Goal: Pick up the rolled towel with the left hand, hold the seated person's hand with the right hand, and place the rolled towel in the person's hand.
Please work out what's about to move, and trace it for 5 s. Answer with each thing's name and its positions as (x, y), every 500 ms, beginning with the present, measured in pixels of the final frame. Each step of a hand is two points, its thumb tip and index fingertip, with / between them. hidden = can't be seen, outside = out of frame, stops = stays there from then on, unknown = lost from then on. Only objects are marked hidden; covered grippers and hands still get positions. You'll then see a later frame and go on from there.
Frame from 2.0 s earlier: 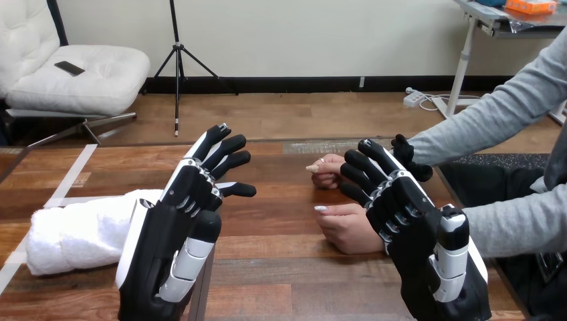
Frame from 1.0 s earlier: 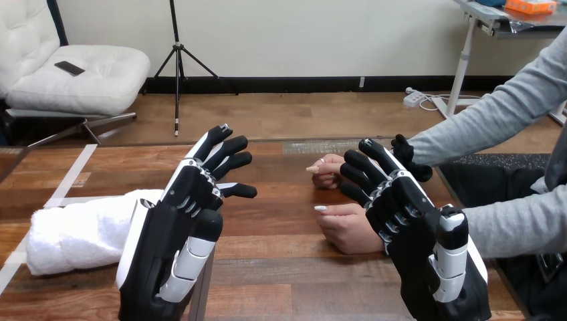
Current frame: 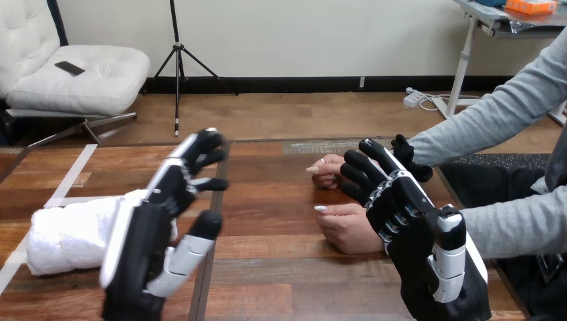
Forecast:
left robot hand: (213, 215)/(216, 132) (190, 206)/(187, 127) (179, 205)/(170, 129) (170, 203)/(154, 132) (170, 200)/(144, 133) (169, 197)/(134, 133) (172, 201)/(131, 134) (174, 208)/(130, 139) (172, 218)/(129, 146) (164, 232)/(125, 157) (156, 245)/(120, 169)

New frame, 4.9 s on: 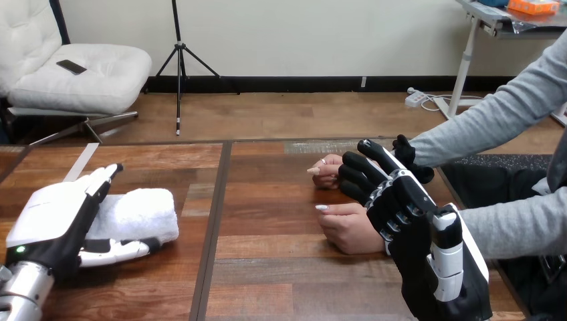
left robot hand: (159, 243)/(121, 167) (145, 251)/(112, 176) (141, 250)/(109, 176) (135, 250)/(103, 175) (130, 248)/(97, 171) (129, 245)/(94, 165) (131, 240)/(96, 159) (138, 239)/(104, 157) (149, 238)/(115, 161) (159, 245)/(132, 171) (158, 247)/(137, 177)

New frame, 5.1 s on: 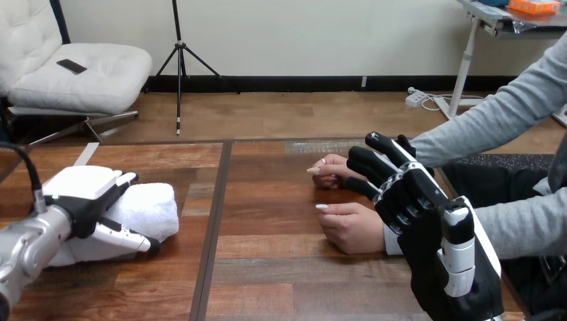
left robot hand: (158, 247)/(137, 177) (157, 244)/(137, 176) (147, 253)/(132, 179) (139, 258)/(127, 182) (133, 261)/(121, 185) (130, 264)/(118, 187) (125, 266)/(116, 190) (115, 268)/(110, 195) (106, 270)/(104, 199) stops

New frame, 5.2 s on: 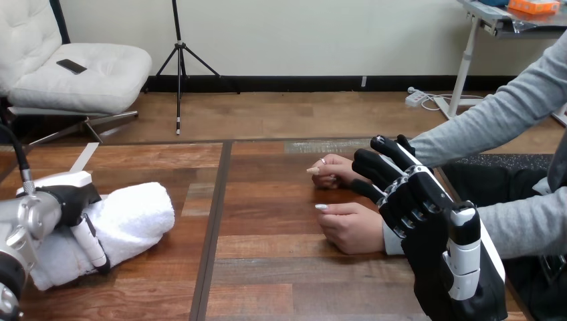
rolled white towel: (100, 235) (107, 230) (113, 224) (125, 221) (138, 218) (154, 220) (172, 223) (190, 227) (196, 210) (196, 195) (195, 193)
left robot hand: (105, 270)/(104, 202) (114, 264)/(111, 197) (122, 258)/(118, 191) (138, 254)/(128, 188) (156, 250)/(138, 185) (177, 251)/(150, 186) (199, 255)/(165, 189) (222, 259)/(179, 193) (234, 244)/(178, 178) (238, 233)/(172, 165) (240, 233)/(170, 164)
right robot hand: (464, 207)/(374, 140) (461, 207)/(372, 141) (457, 207)/(370, 143) (447, 211)/(370, 148) (435, 216)/(370, 154) (424, 216)/(370, 155) (412, 212)/(370, 155) (401, 207)/(370, 154) (392, 198)/(371, 141) (387, 190)/(373, 131) (383, 193)/(374, 134)

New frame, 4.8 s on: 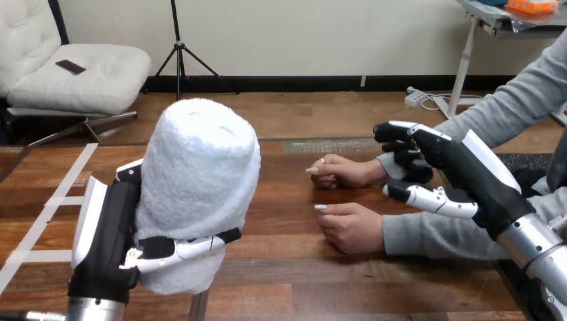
left robot hand: (239, 233)/(171, 164) (240, 231)/(168, 163) (241, 229)/(166, 159) stops
right robot hand: (385, 189)/(375, 129) (378, 200)/(374, 142) (377, 205)/(375, 151) (377, 213)/(376, 159) (377, 219)/(377, 167) (377, 222)/(377, 173) (376, 225)/(377, 179) (378, 232)/(380, 184) (386, 245)/(385, 192) (391, 251)/(387, 194) (396, 253)/(390, 196)

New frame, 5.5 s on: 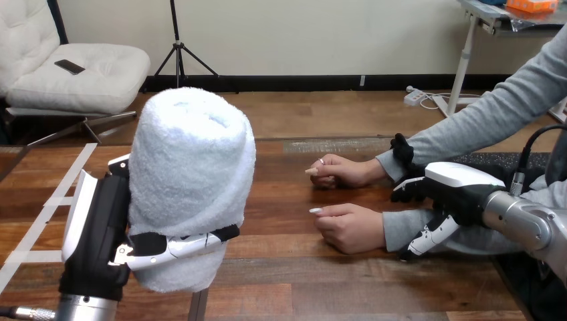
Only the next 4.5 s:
right robot hand: (400, 256)/(392, 197) (399, 255)/(391, 197) (398, 255)/(389, 199) (395, 256)/(386, 204) (390, 261)/(382, 205) (387, 265)/(383, 204) (388, 265)/(384, 202) (389, 263)/(385, 201) (388, 259)/(385, 200) (387, 254)/(385, 199)
person's left hand: (311, 211)/(317, 223) (310, 211)/(317, 223) (310, 212)/(316, 223) (310, 212)/(316, 224) (307, 213)/(314, 225) (304, 216)/(313, 227) (301, 219)/(310, 228) (299, 221)/(308, 230) stops

